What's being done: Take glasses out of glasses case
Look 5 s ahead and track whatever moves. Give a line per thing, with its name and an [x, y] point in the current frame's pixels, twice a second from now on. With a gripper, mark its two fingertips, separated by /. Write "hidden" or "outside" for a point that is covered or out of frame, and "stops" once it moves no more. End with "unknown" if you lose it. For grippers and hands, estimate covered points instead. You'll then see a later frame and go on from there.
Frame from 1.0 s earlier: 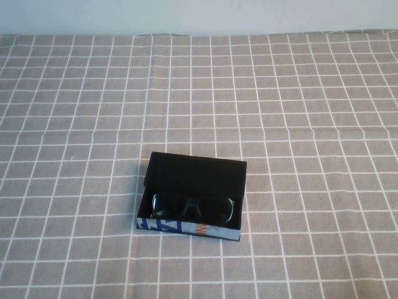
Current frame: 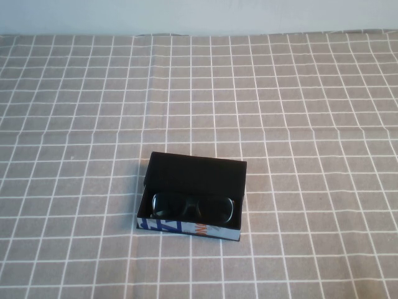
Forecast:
black glasses: [193, 208] [193, 208] [193, 209] [193, 209] [194, 211] [194, 214] [195, 216] [195, 216] [195, 216] [195, 214] [201, 197]
black glasses case with printed side: [192, 196] [192, 196] [192, 196] [193, 197] [193, 199] stops
robot's right gripper: outside outside outside [355, 196]/[355, 196] [213, 193]/[213, 193] [186, 209]/[191, 192] [194, 215]/[198, 197] [192, 212]/[196, 195] [189, 217]/[193, 200] [191, 217]/[194, 204] [194, 202]/[194, 201]

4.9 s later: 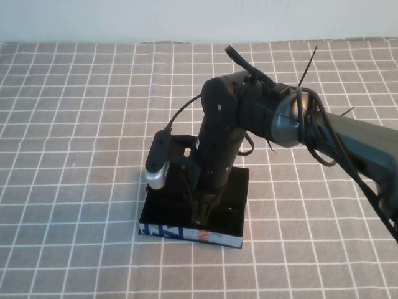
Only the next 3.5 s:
black glasses: [195, 210] [223, 147] [266, 164] [286, 199] [284, 203] stops
black glasses case with printed side: [195, 203] [188, 194] [185, 191] stops
robot's right gripper: [195, 208]/[195, 206] [185, 136]/[186, 135] [288, 161]/[290, 161] [288, 196]/[289, 196] [285, 198]/[300, 200] [352, 200]/[353, 200] outside outside

